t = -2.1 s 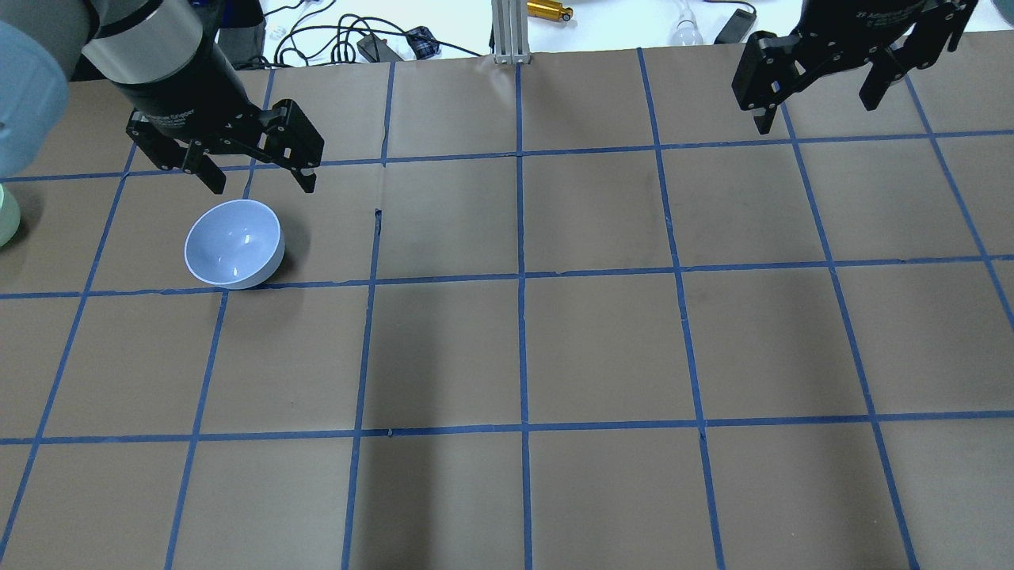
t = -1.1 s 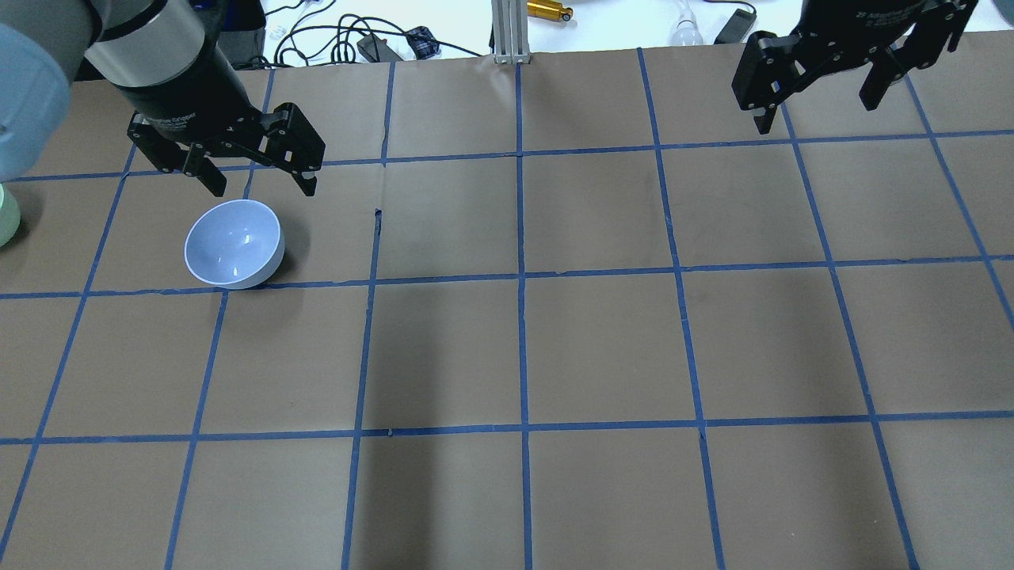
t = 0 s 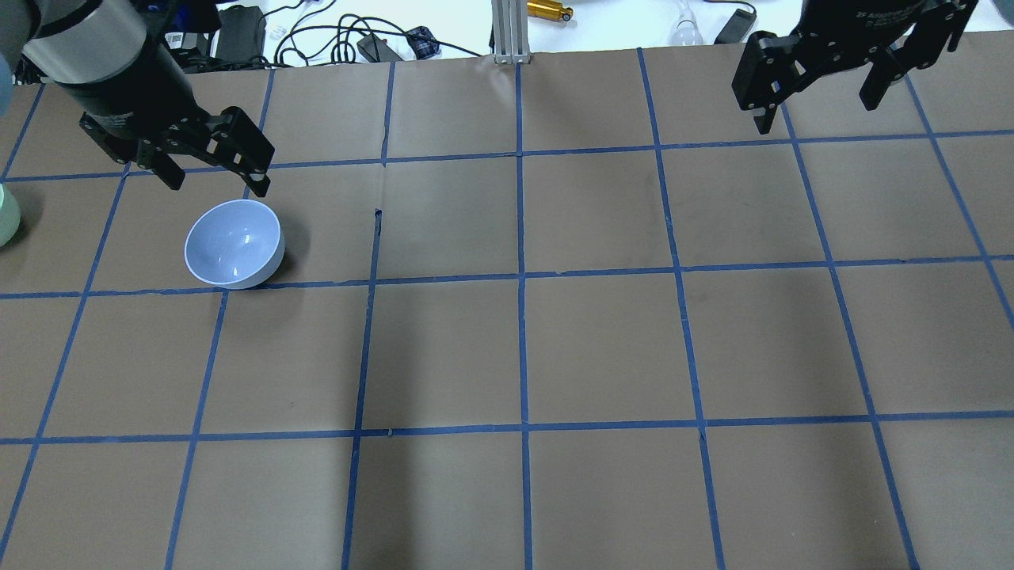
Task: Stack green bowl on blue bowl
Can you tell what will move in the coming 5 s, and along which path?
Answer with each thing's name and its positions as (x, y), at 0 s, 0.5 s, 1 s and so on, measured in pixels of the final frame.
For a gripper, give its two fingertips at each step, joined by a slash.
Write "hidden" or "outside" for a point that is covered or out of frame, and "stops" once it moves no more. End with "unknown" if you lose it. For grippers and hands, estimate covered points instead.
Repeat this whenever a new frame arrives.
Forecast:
robot's left gripper: (183, 184)/(261, 190) (89, 193)/(152, 211) outside/(31, 243) outside outside outside outside outside outside outside outside

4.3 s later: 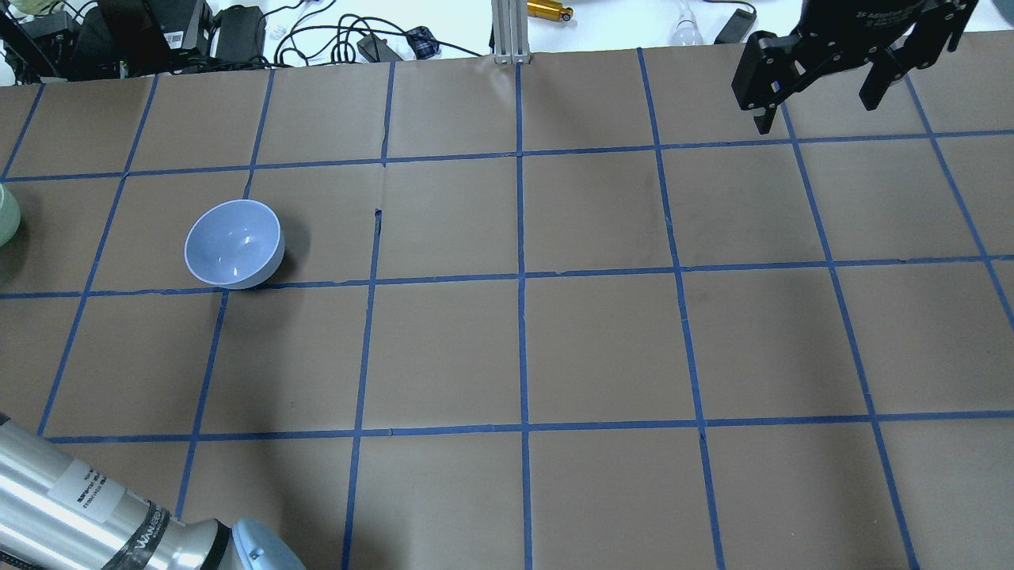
green bowl: (3, 215) (3, 216) (2, 218) (2, 218) (2, 218) (2, 217) (2, 217) (2, 211) (5, 185) (47, 170) (136, 168)
robot's left gripper: outside outside outside outside outside outside outside outside outside (18, 218)/(18, 221) (119, 218)/(119, 221)

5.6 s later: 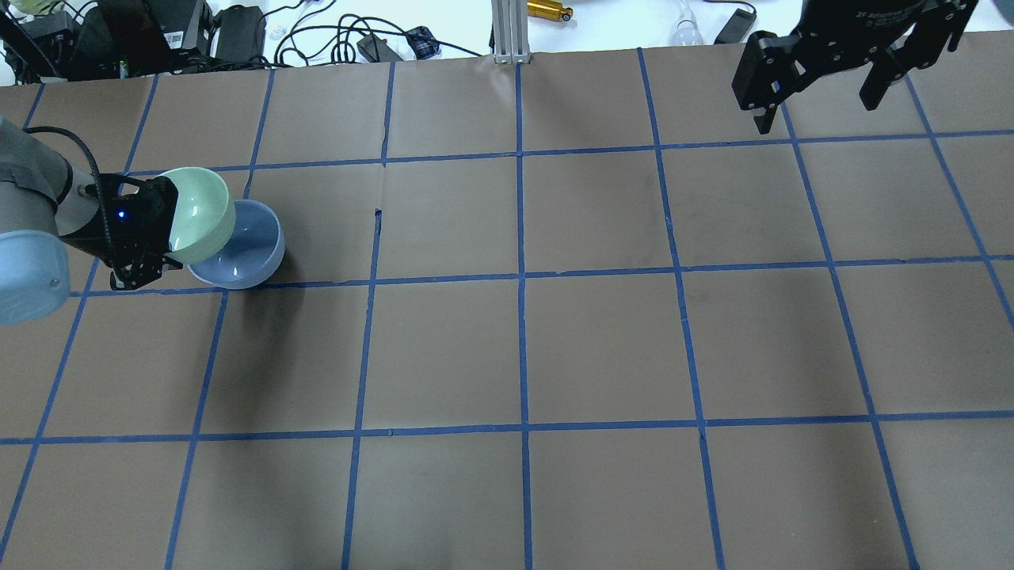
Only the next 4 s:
green bowl: (192, 214) (206, 225) (220, 235) (230, 244) stops
robot's left gripper: (179, 265)/(178, 268) (207, 274)/(206, 277) (215, 268)/(211, 296) (208, 231)/(205, 289) (214, 209)/(223, 267) (223, 191)/(255, 240) (215, 194)/(275, 218) (230, 203)/(306, 212) (255, 220)/(338, 218)

